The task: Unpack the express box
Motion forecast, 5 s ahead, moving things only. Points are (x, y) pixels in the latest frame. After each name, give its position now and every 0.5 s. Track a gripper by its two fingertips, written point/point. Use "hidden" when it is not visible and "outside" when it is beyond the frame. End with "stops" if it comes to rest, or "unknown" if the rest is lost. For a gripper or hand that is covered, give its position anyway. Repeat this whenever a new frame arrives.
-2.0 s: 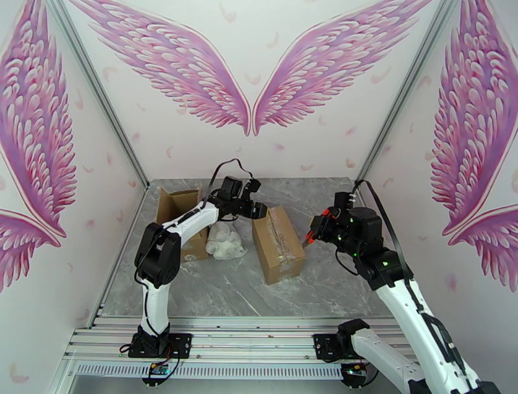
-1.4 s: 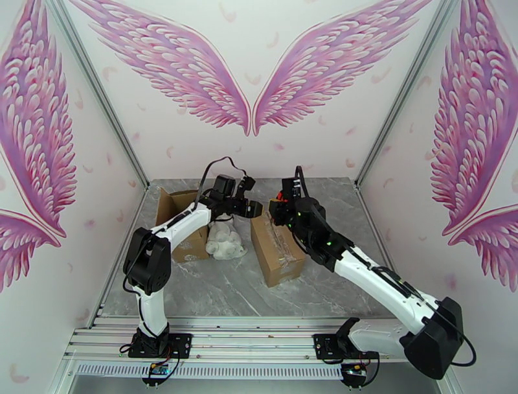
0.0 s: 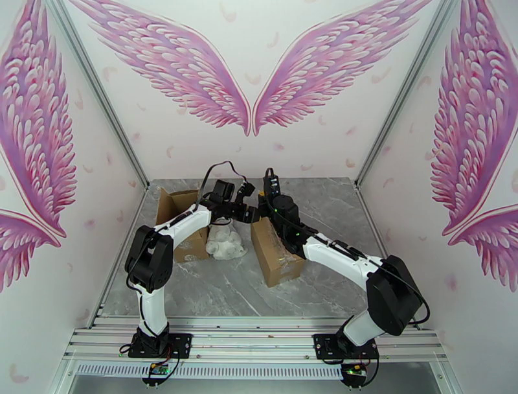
taped cardboard box: (278, 247) (278, 247) (278, 247) (278, 247) (278, 248) (279, 253) (280, 256) (281, 258) (284, 261) (288, 266) (292, 271)
red utility knife: (267, 204) (267, 206) (266, 207) (265, 209) (269, 214) (275, 221) (277, 225) (277, 226) (279, 227) (282, 229) (285, 235)
left gripper: (261, 217)/(259, 212) (260, 217)/(259, 212) (260, 216)/(258, 212) (260, 216)/(259, 212) (262, 217)/(261, 212) (266, 218)/(264, 213) (270, 212)/(267, 206) (275, 221)/(274, 217) stops
right gripper: (261, 199)/(266, 200) (260, 201)/(266, 202) (260, 203)/(265, 204) (259, 205)/(265, 206) (263, 210)/(269, 210) (269, 216)/(275, 216) (271, 219)/(277, 220) (271, 220)/(277, 221) (273, 222)/(279, 222) (276, 224)/(282, 224) (279, 230)/(284, 230)

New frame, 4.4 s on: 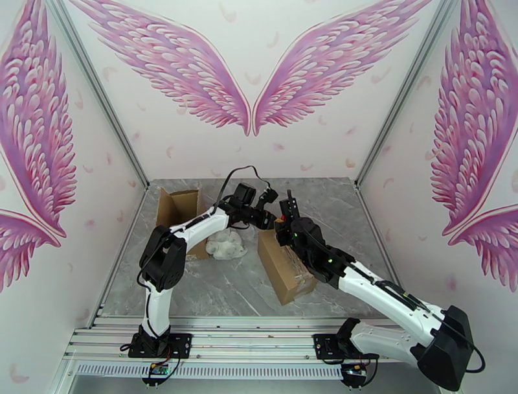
taped cardboard box: (287, 264) (292, 271) (292, 271) (292, 271) (293, 273) (289, 269) (282, 258) (280, 254) (280, 255) stops
red utility knife: (281, 228) (286, 235) (283, 236) (283, 235) (284, 238) (287, 240) (286, 239) (282, 237) (280, 236) (278, 235) (281, 240)
left gripper: (277, 225)/(276, 221) (274, 223)/(274, 220) (276, 229)/(275, 224) (276, 235)/(275, 231) (276, 238)/(277, 234) (274, 236)/(275, 232) (266, 229)/(268, 225) stops
right gripper: (275, 223)/(281, 223) (279, 229)/(285, 229) (277, 230)/(282, 230) (277, 230)/(282, 230) (278, 231)/(284, 231) (281, 234)/(286, 233) (280, 233)/(285, 232) (275, 231)/(280, 230) (273, 230)/(278, 229) (271, 230)/(276, 229) (274, 234)/(279, 233)

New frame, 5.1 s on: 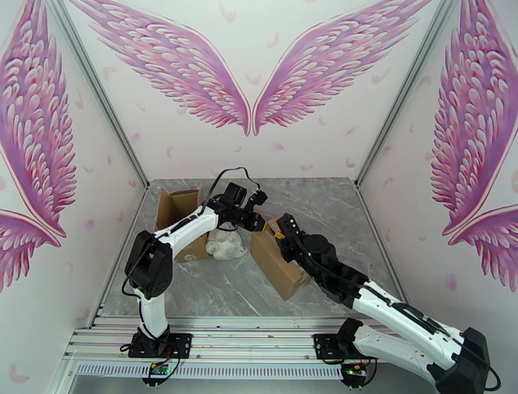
taped cardboard box: (281, 259) (279, 255) (276, 251) (274, 247) (271, 242) (271, 240) stops
red utility knife: (282, 241) (286, 246) (292, 249) (306, 248) (325, 245) (332, 243) (329, 243) (327, 241) (326, 237) stops
left gripper: (264, 229)/(265, 226) (261, 226)/(263, 223) (258, 223)/(259, 220) (254, 221)/(255, 218) (251, 220)/(250, 216) (259, 226)/(254, 216) (271, 250)/(271, 224) (278, 264)/(286, 231) (282, 264)/(291, 232) stops
right gripper: (275, 235)/(280, 234) (280, 240)/(284, 239) (285, 243)/(290, 242) (299, 242)/(304, 241) (318, 239)/(323, 240) (325, 242)/(330, 238) (322, 244)/(327, 238) (321, 242)/(325, 235) (320, 239)/(323, 232) stops

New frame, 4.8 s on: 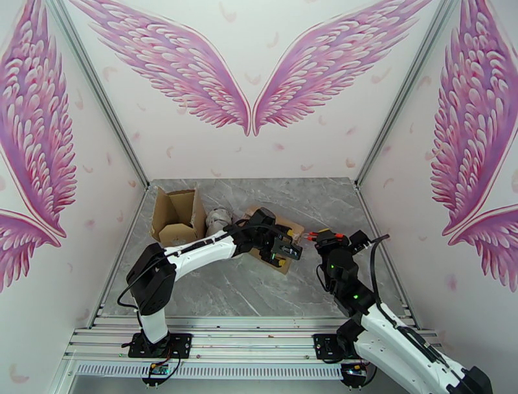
taped cardboard box: (270, 238) (269, 238) (269, 237) (270, 237) (270, 236) (272, 237) (275, 238) (272, 234) (262, 224) stops
red utility knife: (324, 236) (320, 237) (319, 238) (317, 239) (316, 239) (317, 238) (318, 239) (317, 245) (314, 253) (317, 252) (295, 245)
left gripper: (284, 263)/(293, 233) (285, 261)/(290, 233) (286, 260)/(290, 232) (287, 259)/(289, 230) (288, 259)/(289, 227) (289, 259)/(290, 226) (289, 261)/(290, 228) (286, 256)/(287, 223) (279, 234)/(277, 207) (275, 196)/(268, 186) (251, 197)/(249, 192)
right gripper: (319, 238)/(322, 231) (317, 238)/(320, 231) (316, 239)/(319, 231) (315, 239)/(318, 232) (315, 239)/(317, 232) (316, 238)/(319, 231) (318, 238)/(320, 231) (318, 243)/(318, 236) (319, 252)/(316, 245) (318, 251)/(316, 246) (292, 242)/(296, 244)

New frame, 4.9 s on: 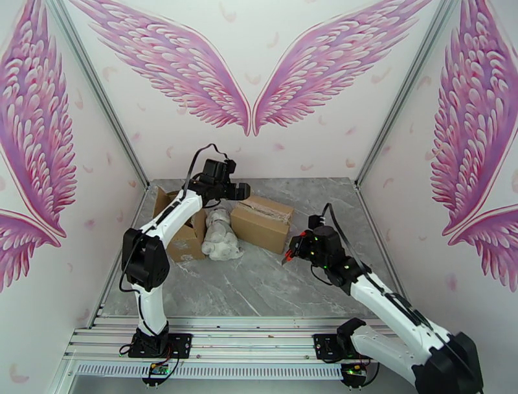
taped cardboard box: (261, 224) (269, 222) (284, 226) (282, 227) (279, 229) (275, 232) (276, 232) (278, 232) stops
red utility knife: (295, 247) (301, 235) (316, 223) (313, 217) (314, 208) (318, 195) (323, 203) (327, 215) (332, 228) (333, 225) (332, 223)
left gripper: (249, 193)/(247, 188) (261, 212)/(258, 206) (273, 223)/(271, 217) (273, 222)/(271, 217) (272, 232)/(270, 219) (270, 248)/(268, 221) (276, 252)/(277, 222) (285, 252)/(288, 222) (293, 252)/(300, 223) stops
right gripper: (291, 245)/(295, 247) (297, 230)/(302, 233) (311, 219)/(316, 222) (307, 213)/(312, 215) (308, 203)/(313, 206) (312, 192)/(317, 195) (317, 201)/(321, 202) (323, 215)/(325, 213) (328, 229)/(329, 224) (328, 227)/(330, 221) (327, 225)/(329, 219)

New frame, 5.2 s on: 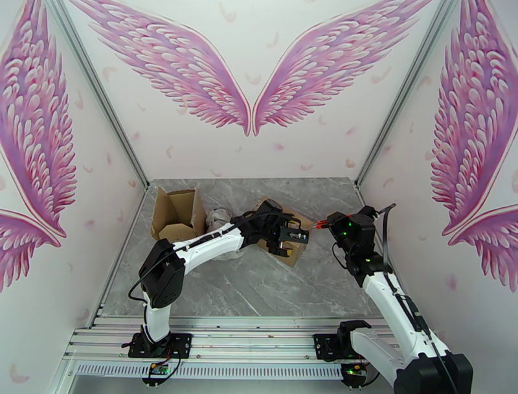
red utility knife: (331, 223) (331, 223) (331, 223) (332, 223) (331, 223) (326, 221) (323, 221) (319, 224) (317, 225) (316, 226) (312, 232)
left gripper: (291, 252)/(299, 222) (291, 251)/(297, 220) (290, 251)/(296, 220) (290, 252)/(295, 220) (290, 252)/(296, 220) (290, 251)/(296, 220) (290, 252)/(294, 219) (287, 254)/(290, 220) (287, 254)/(290, 220) (285, 255)/(289, 221) (280, 257)/(290, 225)
right gripper: (327, 224)/(329, 218) (327, 224)/(329, 218) (326, 224)/(328, 218) (327, 224)/(329, 218) (326, 224)/(328, 218) (322, 223)/(324, 216) (319, 224)/(320, 216) (317, 225)/(317, 217) (317, 225)/(316, 218) (316, 226)/(314, 219) (314, 232)/(310, 224)

